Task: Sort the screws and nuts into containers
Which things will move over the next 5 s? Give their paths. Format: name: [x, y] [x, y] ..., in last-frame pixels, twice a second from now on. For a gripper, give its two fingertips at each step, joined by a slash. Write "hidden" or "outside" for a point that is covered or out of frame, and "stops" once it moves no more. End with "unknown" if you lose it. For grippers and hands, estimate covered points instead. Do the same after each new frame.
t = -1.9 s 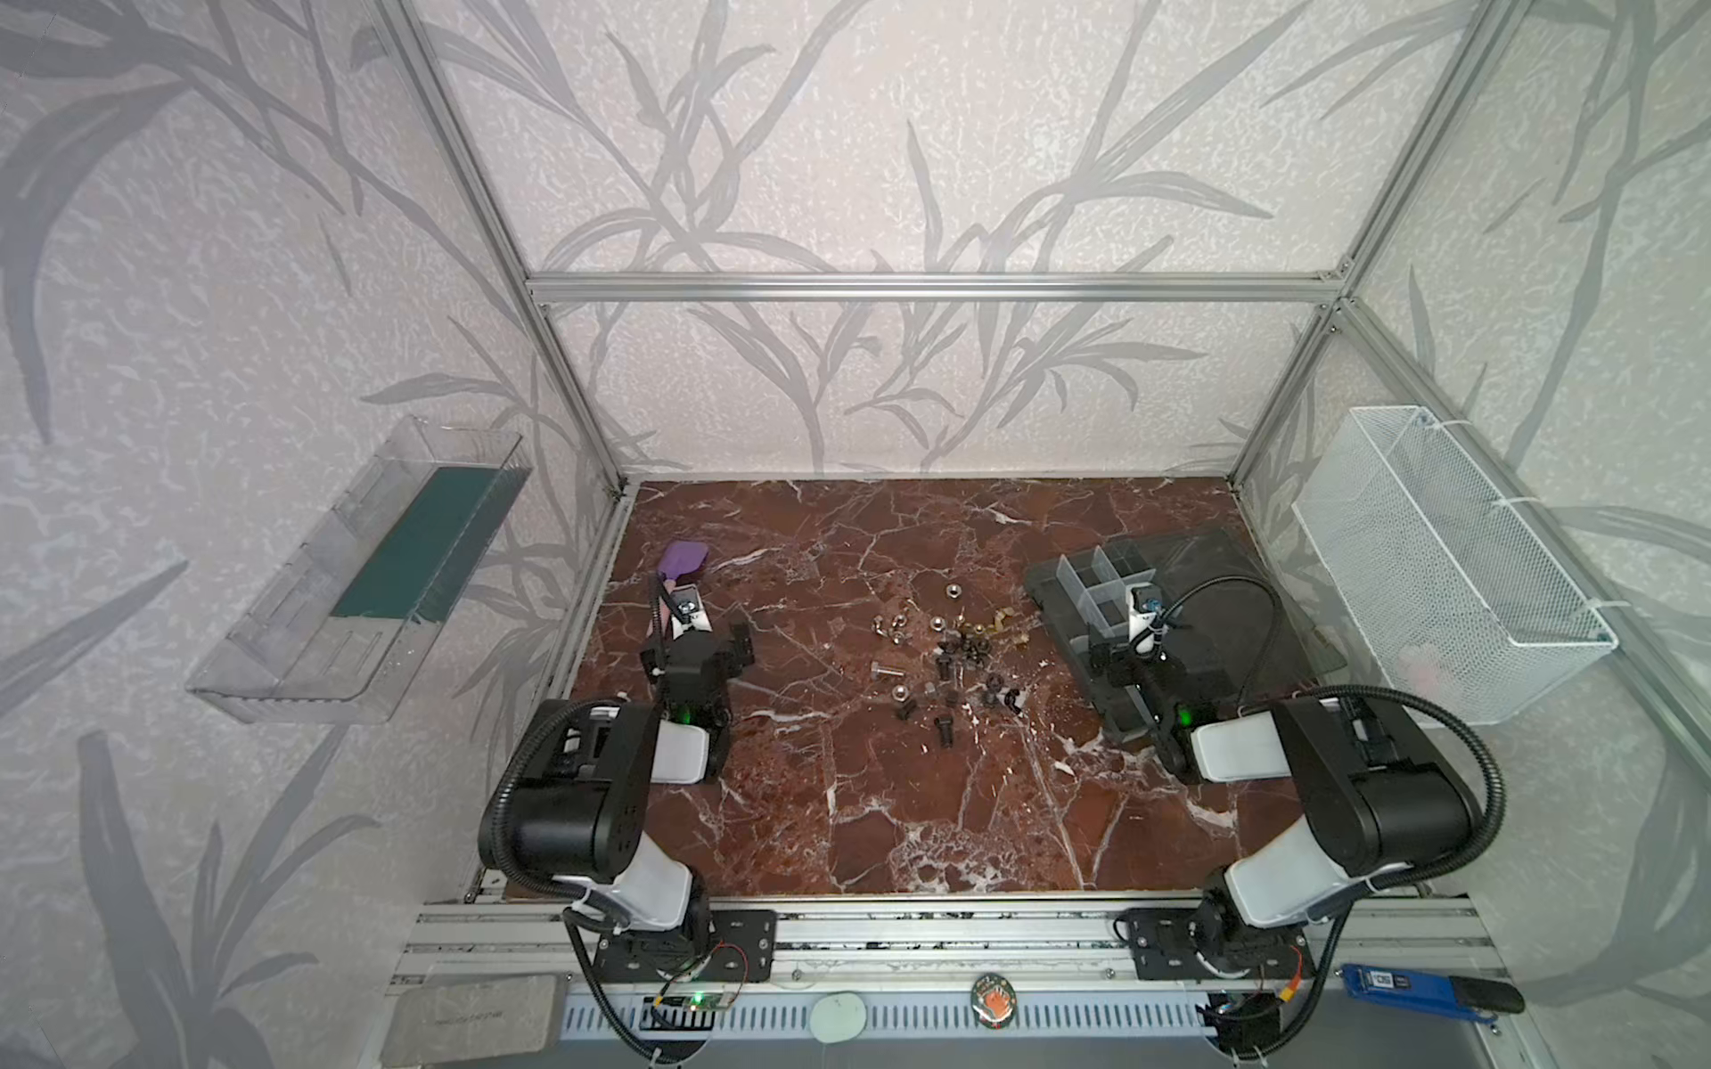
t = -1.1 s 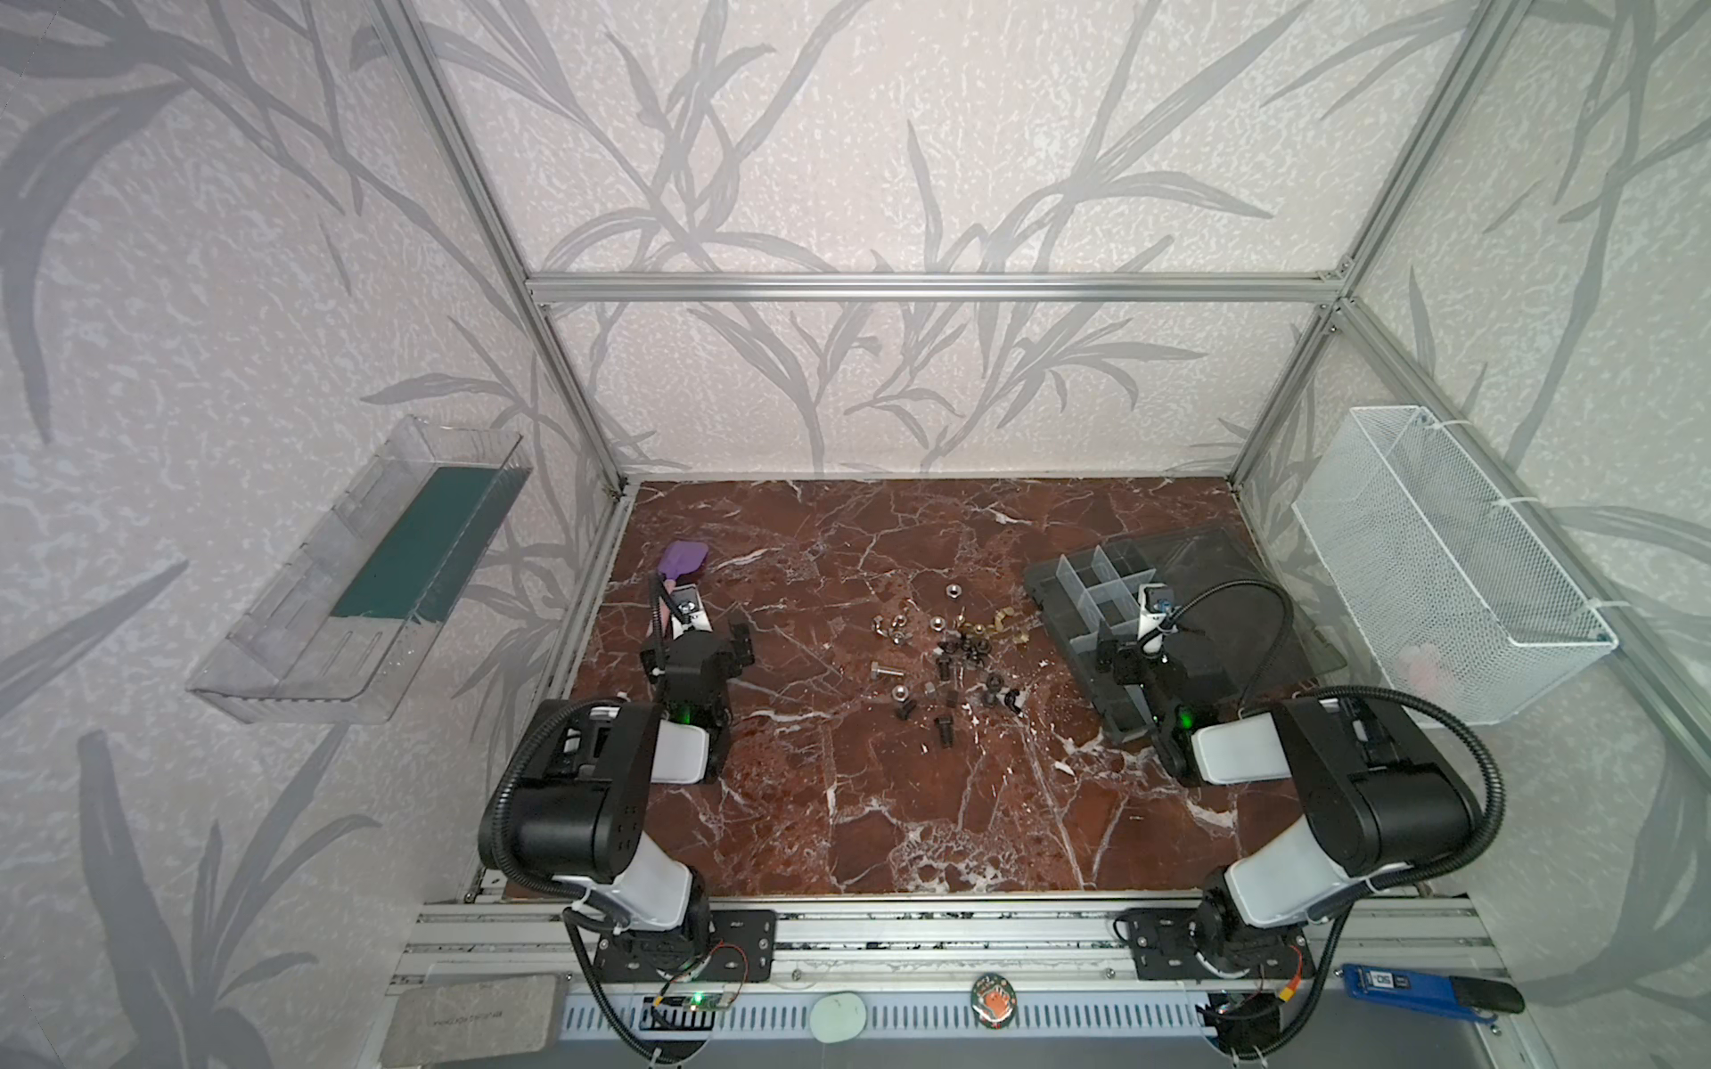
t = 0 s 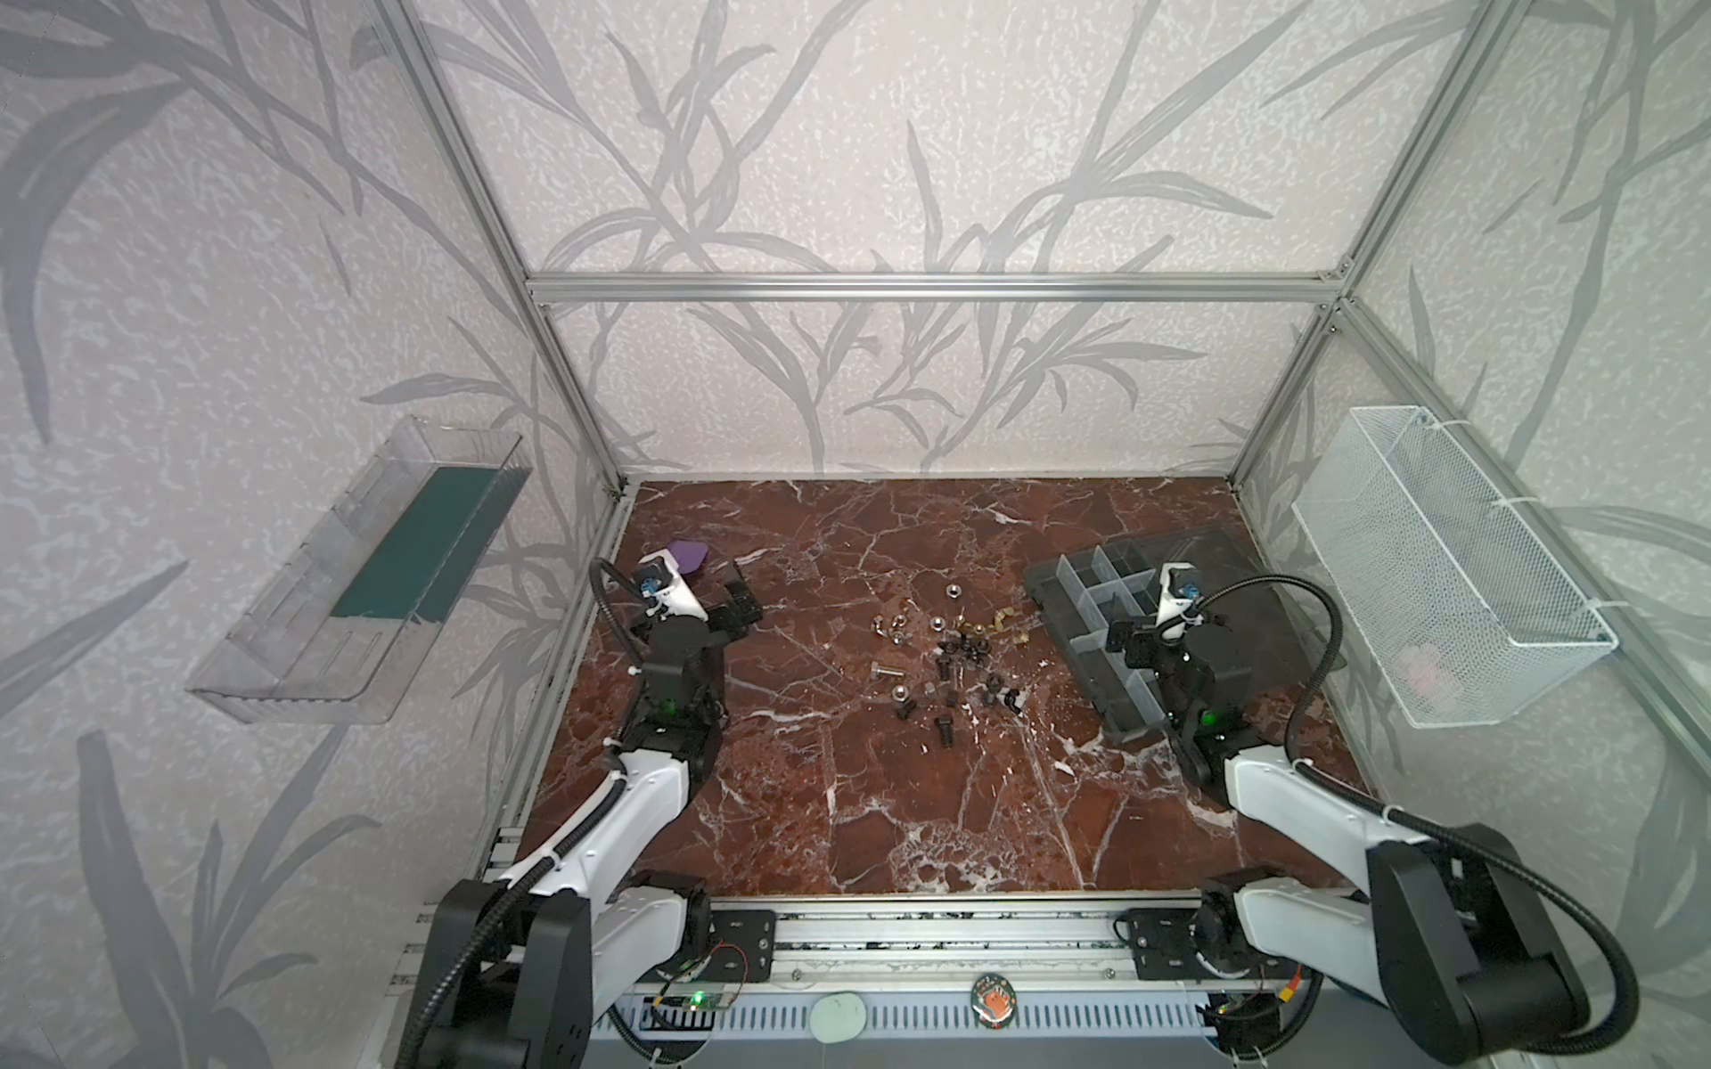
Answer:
grey compartment box with open lid: [1171, 631] [1171, 631] [1171, 631] [1163, 636] [1134, 637] [1093, 629] [1099, 621] [1134, 613] [1150, 612] stops
robot's left gripper: [670, 587]/[736, 561] [816, 583]/[877, 574] [840, 617]/[905, 625] [837, 634]/[902, 644] [824, 639]/[890, 641] [795, 657]/[858, 645] [802, 653]/[864, 642] [818, 647]/[881, 639] [834, 641]/[899, 639] [812, 629]/[881, 630] [812, 651]/[877, 646]
robot's right gripper: [1119, 596]/[1188, 598] [1067, 610]/[1131, 615] [1060, 679]/[1097, 682] [1059, 675]/[1067, 675] [1014, 662]/[1017, 662] [964, 657]/[967, 657] [976, 653]/[979, 652] [1026, 656]/[1029, 655] [1044, 654]/[1057, 649] [1013, 634]/[1072, 623] [966, 648]/[1015, 639]

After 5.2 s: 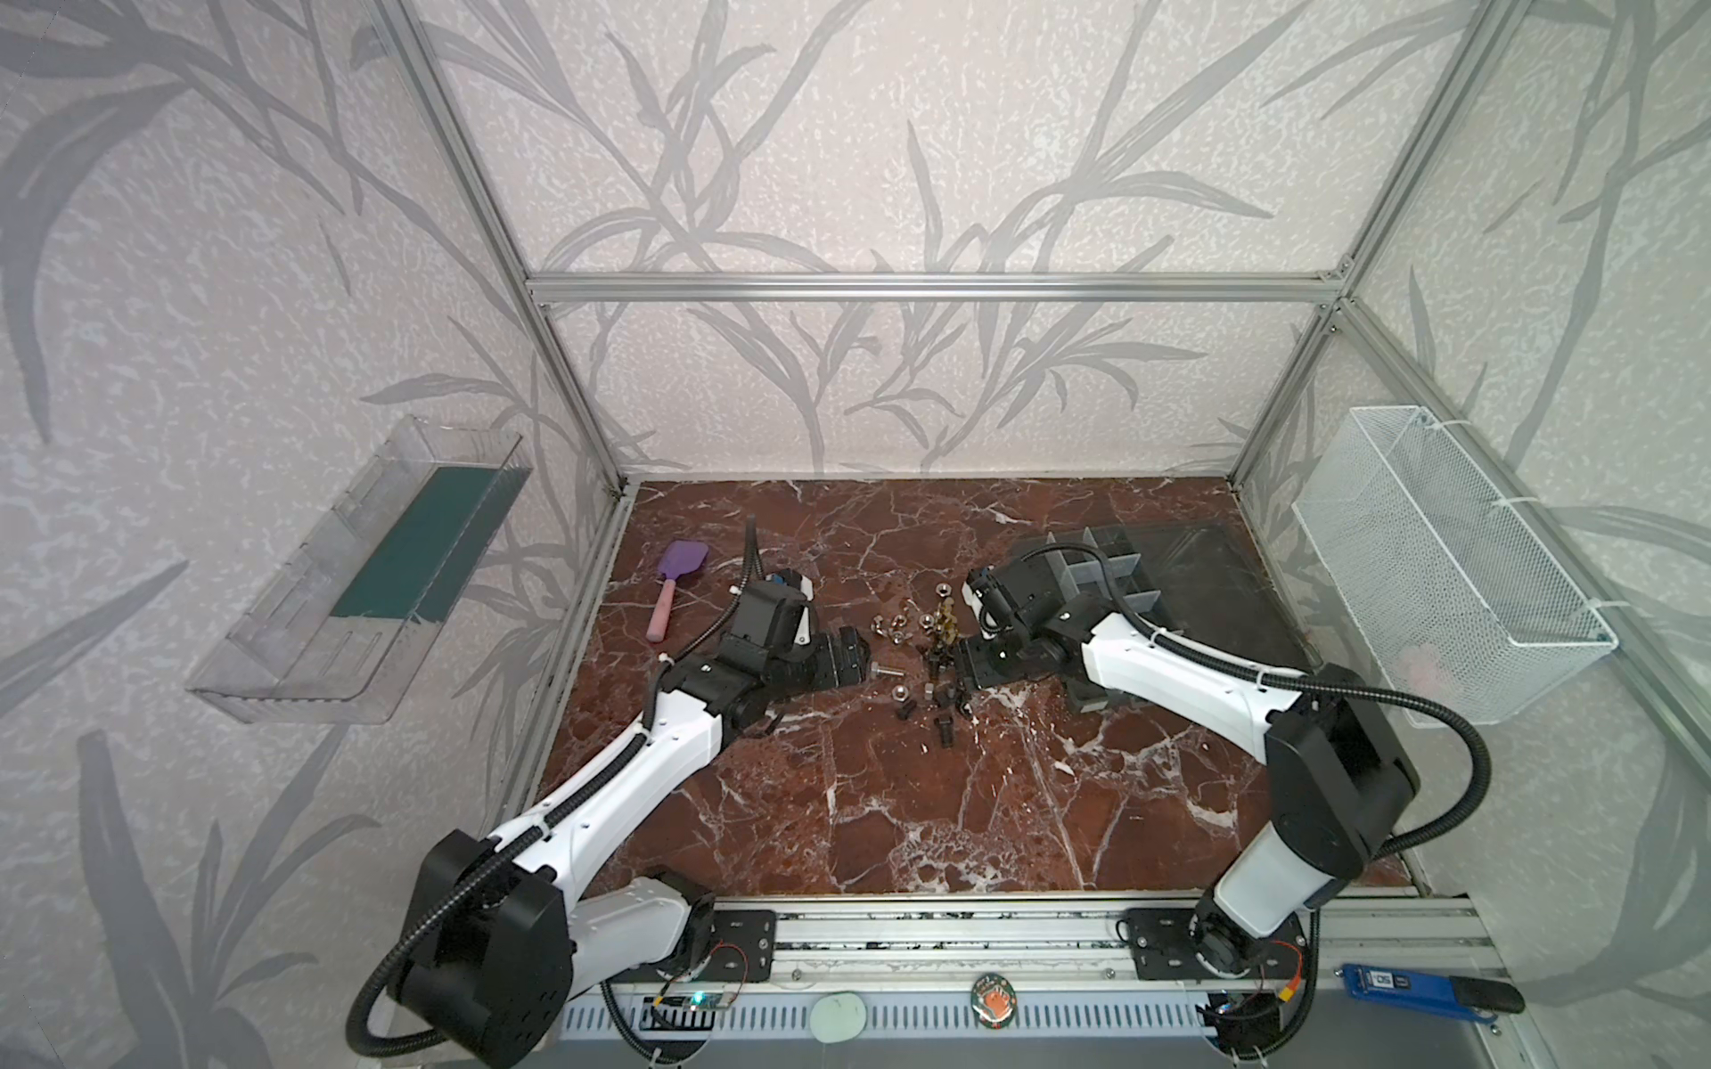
robot's left gripper: [806, 664]/[867, 650] [811, 667]/[865, 644] [817, 668]/[870, 644] [820, 666]/[872, 642] [821, 664]/[872, 641] [826, 663]/[878, 641] [888, 625]/[945, 617] [901, 619]/[958, 612] [906, 610]/[964, 605] [901, 613]/[960, 609] [881, 609]/[941, 604]
robot's right gripper: [954, 670]/[990, 661] [938, 701]/[963, 692] [934, 684]/[948, 679] [945, 681]/[956, 678] [951, 692]/[957, 690] [964, 670]/[969, 668] [1042, 613]/[1047, 613] [1056, 578]/[1061, 579] [1043, 584]/[1047, 584] [1035, 581]/[1052, 581] [1016, 562]/[1038, 561]

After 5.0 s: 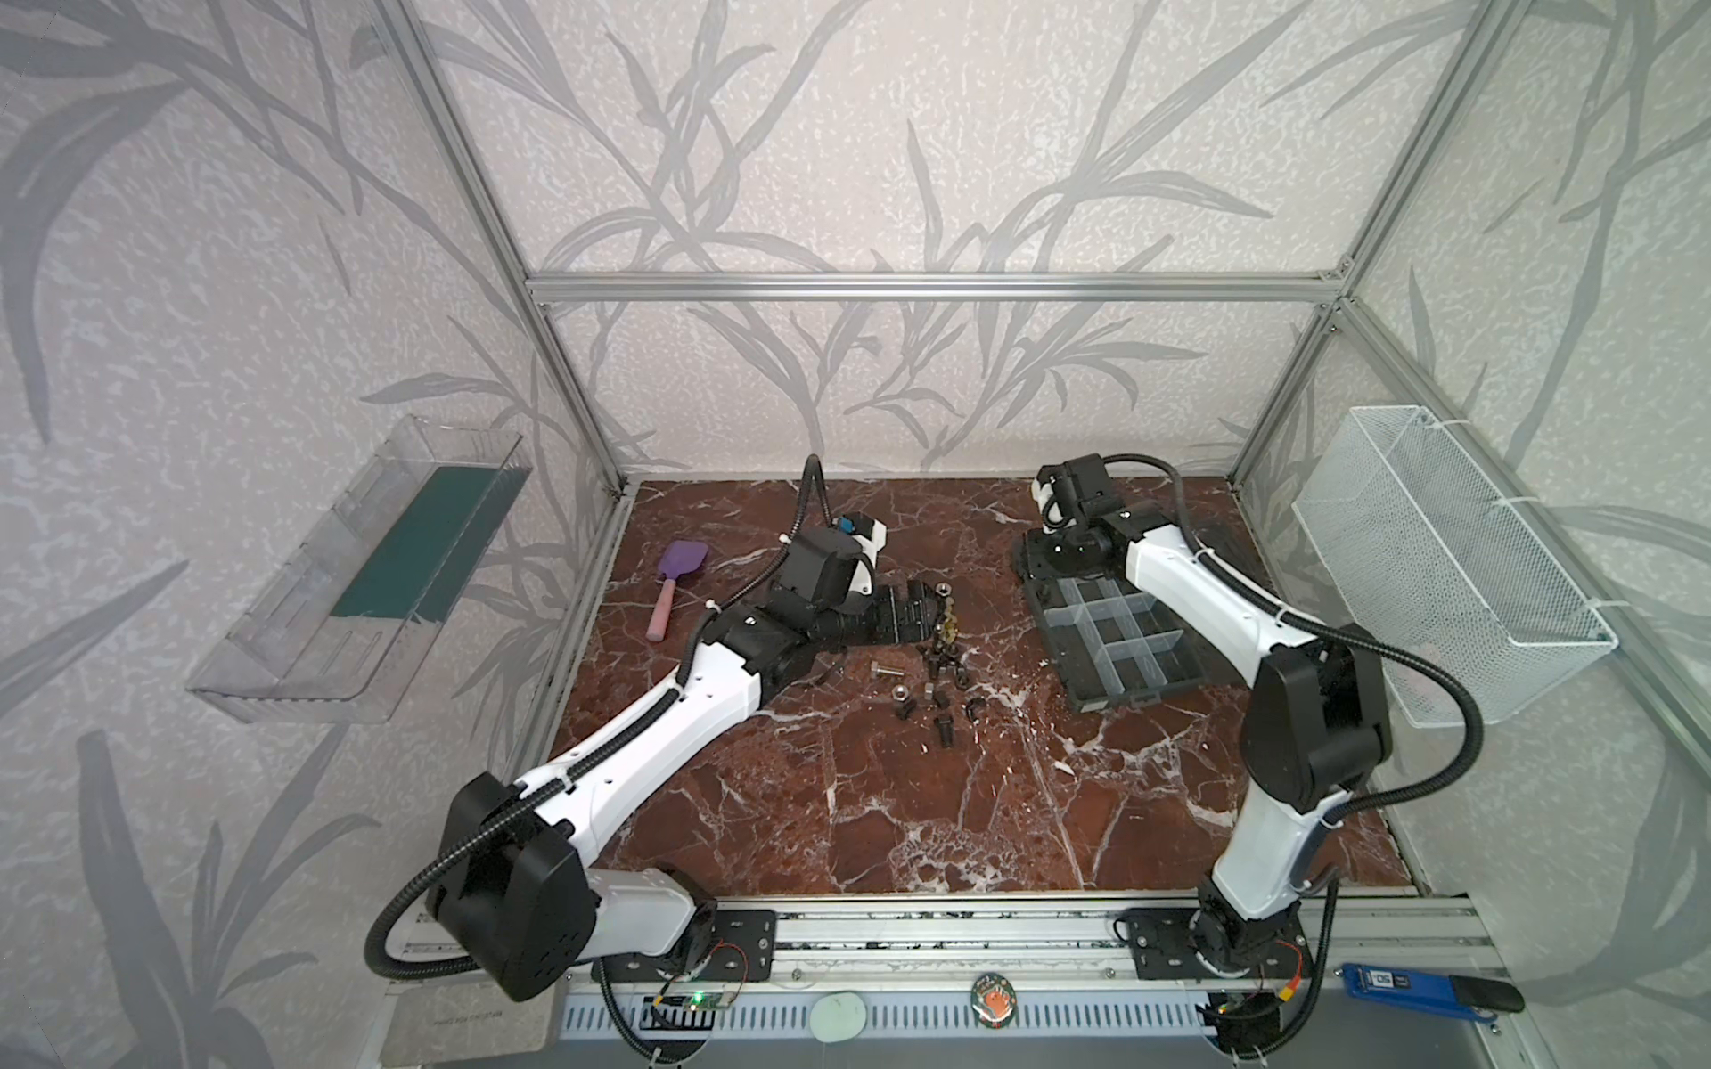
robot's left gripper: [881, 609]/[941, 604] [848, 675]/[900, 652] [851, 674]/[899, 647] [847, 679]/[892, 649] [853, 668]/[898, 639] [907, 611]/[957, 590] [951, 588]/[1003, 572] [946, 597]/[1000, 584] [918, 604]/[973, 591] [838, 638]/[887, 611] [830, 653]/[874, 621]
robot's right gripper: [1016, 562]/[1037, 561] [961, 691]/[983, 684] [937, 729]/[958, 722] [931, 726]/[944, 722] [948, 699]/[960, 696] [1025, 567]/[1037, 567] [1034, 562]/[1046, 562] [1034, 575]/[1049, 575] [1030, 549]/[1051, 549] [948, 627]/[970, 620] [917, 670]/[938, 663]

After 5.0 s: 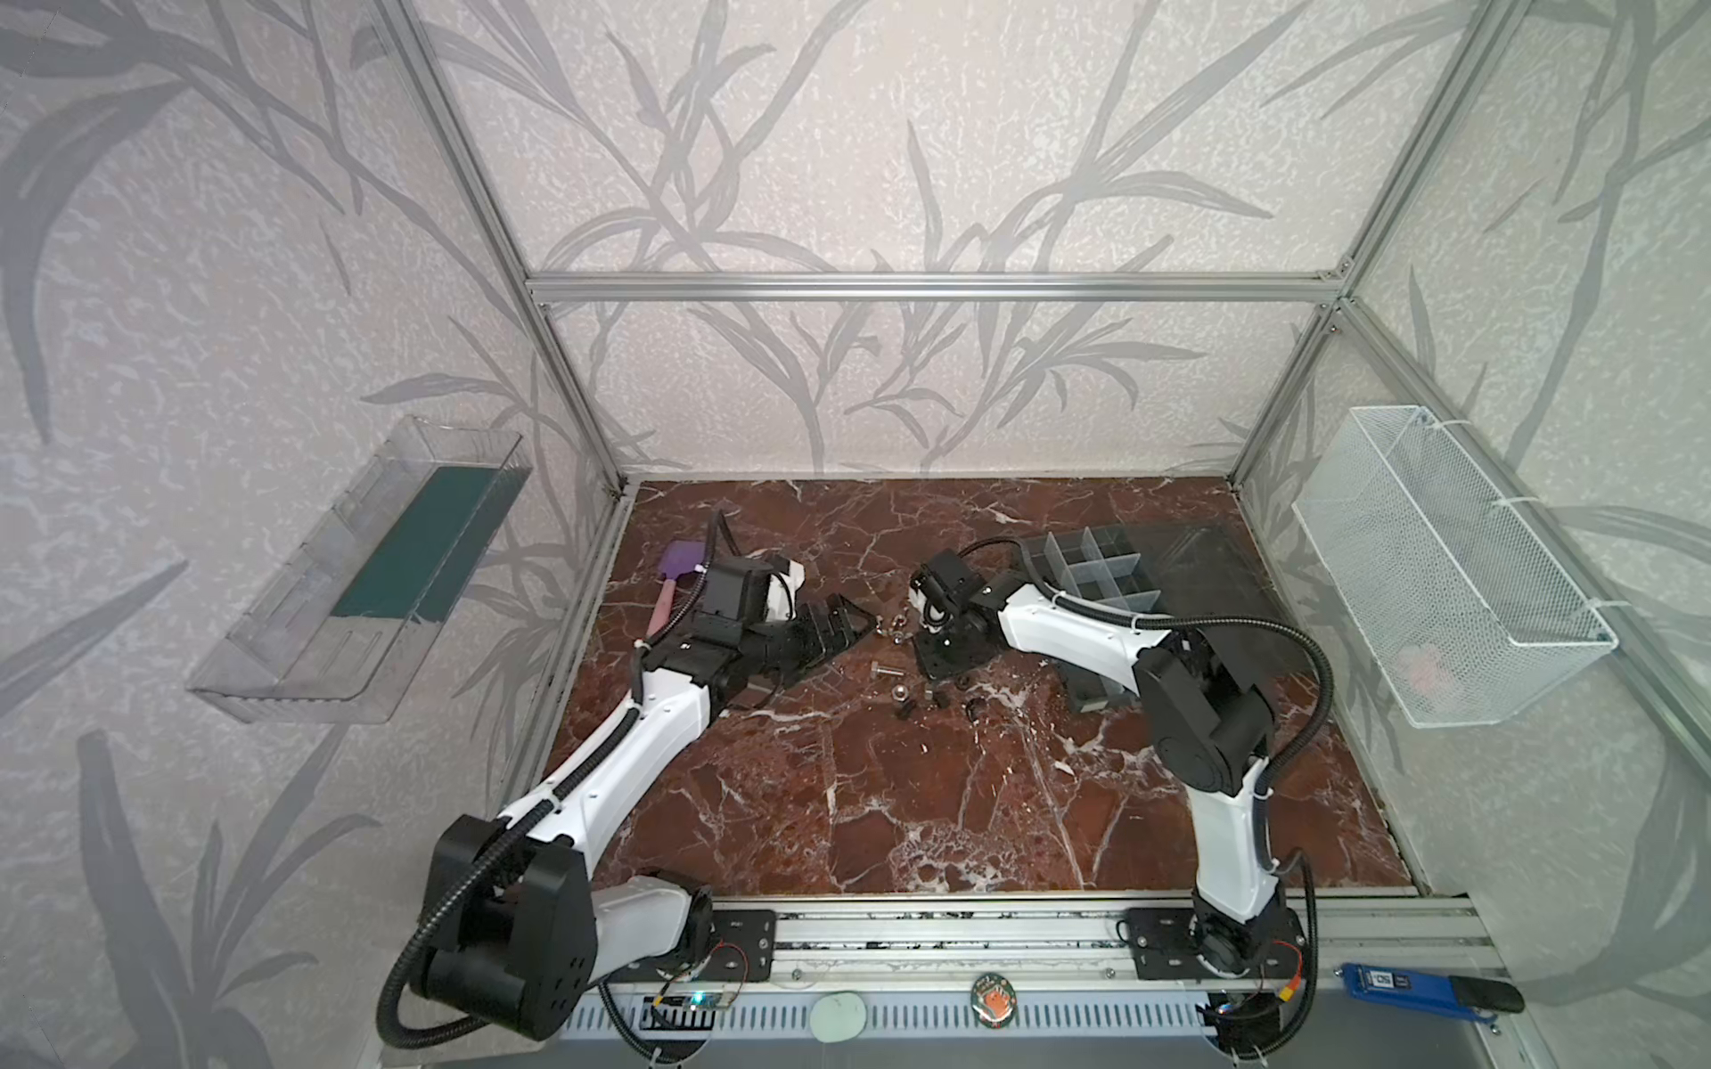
robot's left gripper: [830, 653]/[874, 622] [832, 654]/[875, 621] [832, 654]/[874, 621] [838, 641]/[882, 612] [915, 595]/[966, 579] [918, 603]/[971, 587] [913, 605]/[967, 590] [871, 615]/[927, 602] [797, 654]/[844, 624] [795, 672]/[831, 631] [793, 667]/[827, 625]
robot's right gripper: [917, 670]/[938, 663] [914, 670]/[932, 664] [916, 659]/[927, 656] [939, 618]/[950, 616] [1023, 553]/[1034, 553] [1037, 575]/[1047, 575] [1025, 573]/[1057, 575] [985, 562]/[1041, 555] [892, 652]/[942, 622] [863, 694]/[901, 662] [863, 683]/[883, 666]

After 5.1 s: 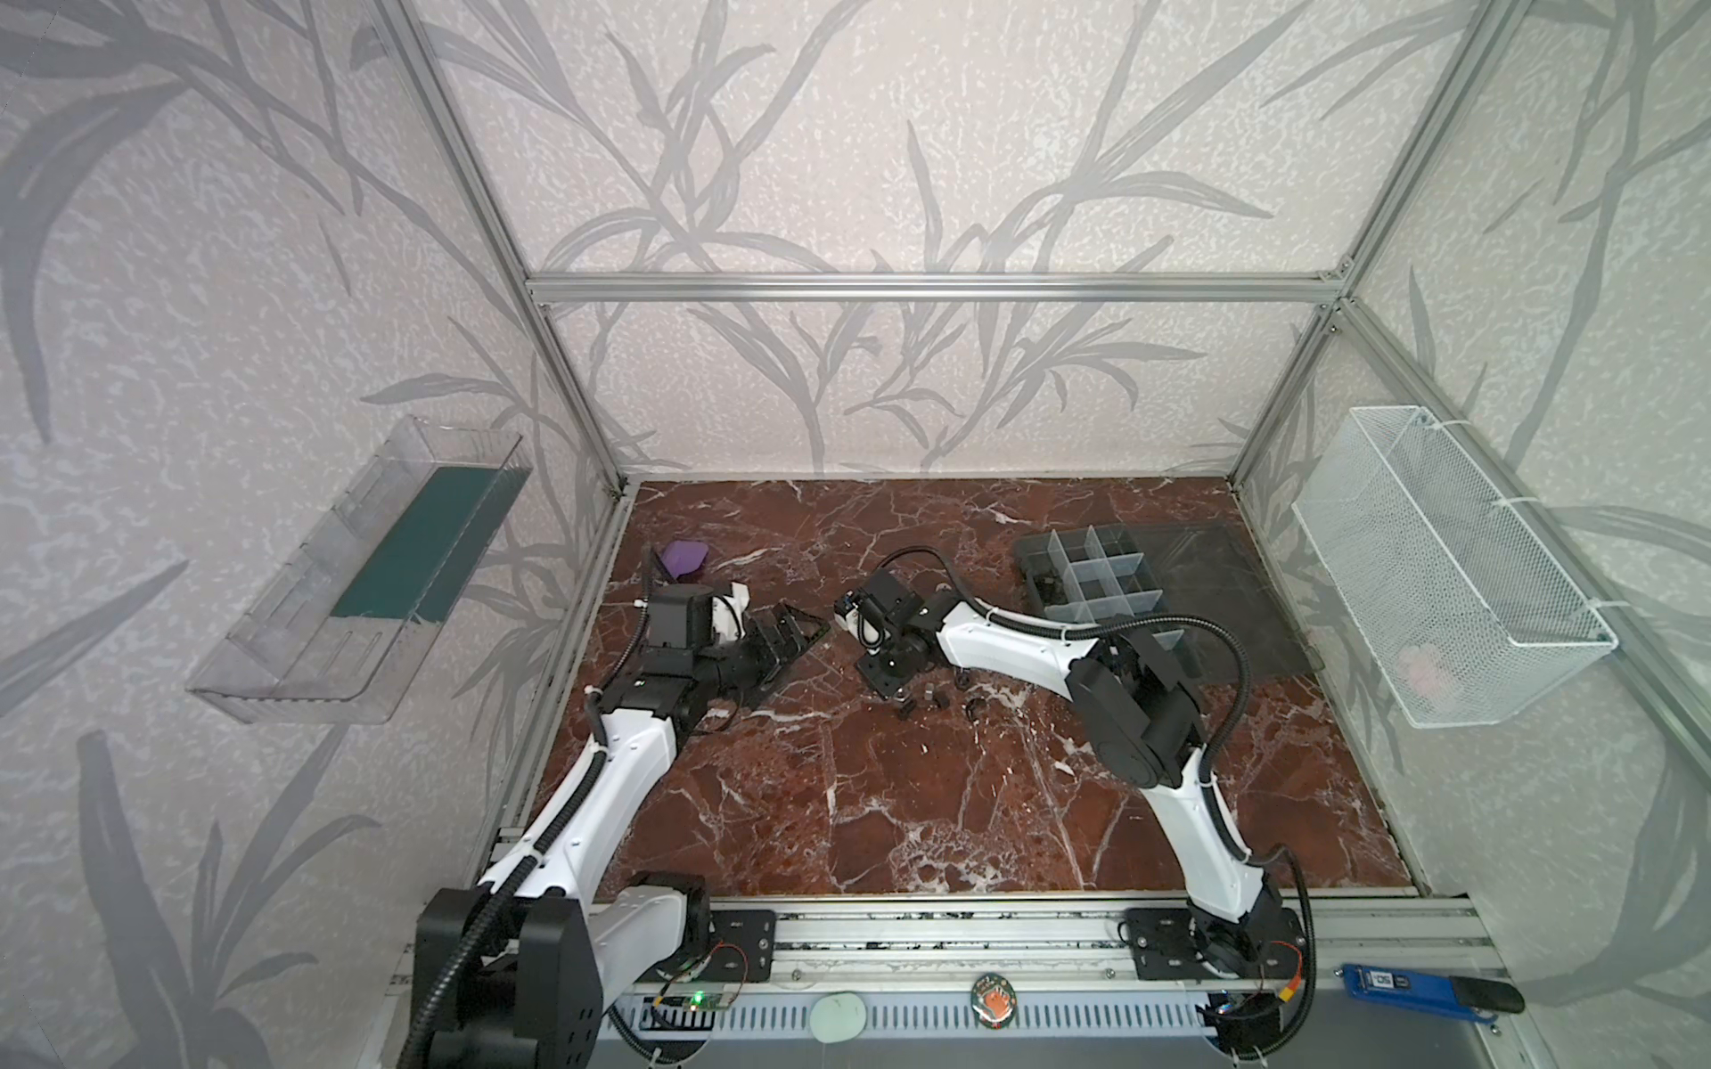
grey compartment box with open lid: [1152, 612] [1152, 612] [1152, 612] [1152, 612] [1152, 612] [1152, 612] [1152, 612] [1152, 612] [1144, 609] [1130, 604] [1115, 600]
robot's left gripper: [792, 667]/[826, 625] [791, 667]/[825, 625] [794, 662]/[829, 620] [871, 633]/[918, 611] [942, 627]/[994, 615] [938, 625]/[991, 614] [935, 627]/[989, 617] [926, 624]/[980, 614] [918, 624]/[972, 613] [895, 623]/[948, 610] [870, 617]/[922, 601]
robot's right gripper: [864, 683]/[883, 667] [870, 676]/[879, 668] [881, 649]/[892, 642] [987, 587]/[999, 584] [1068, 633]/[1080, 633] [1067, 640]/[1080, 640] [1057, 637]/[1084, 638] [1031, 624]/[1049, 623] [1034, 632]/[1034, 632] [995, 629]/[995, 629] [978, 621]/[1015, 612]

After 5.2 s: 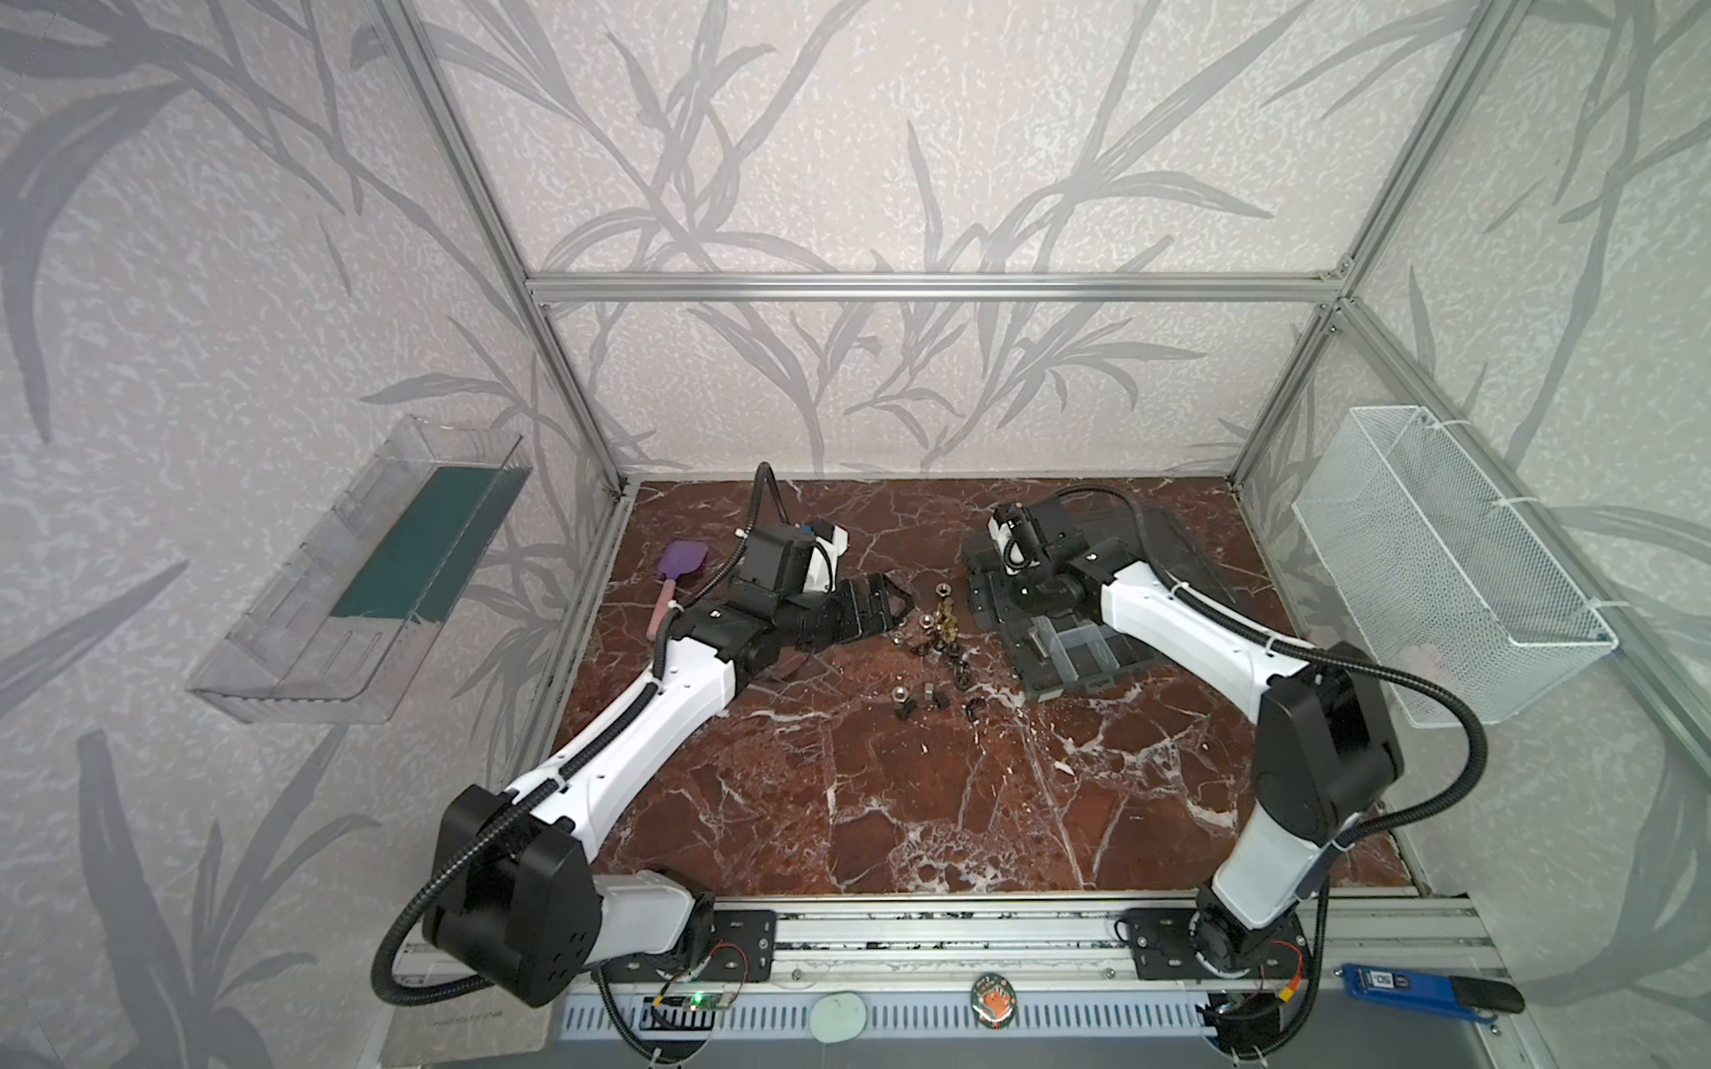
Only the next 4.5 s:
robot's left gripper: [860, 621]/[913, 604] [823, 630]/[878, 609] [801, 664]/[844, 628] [802, 654]/[841, 616] [801, 654]/[839, 615] [801, 654]/[839, 615] [807, 636]/[844, 597] [826, 625]/[865, 589] stops
robot's right gripper: [966, 602]/[1024, 592] [928, 611]/[982, 596] [876, 641]/[914, 618] [880, 650]/[904, 632] [883, 640]/[895, 632] [889, 639]/[894, 635] [904, 626]/[904, 626] [918, 597]/[920, 596] [903, 635]/[913, 631] [906, 644]/[913, 641]

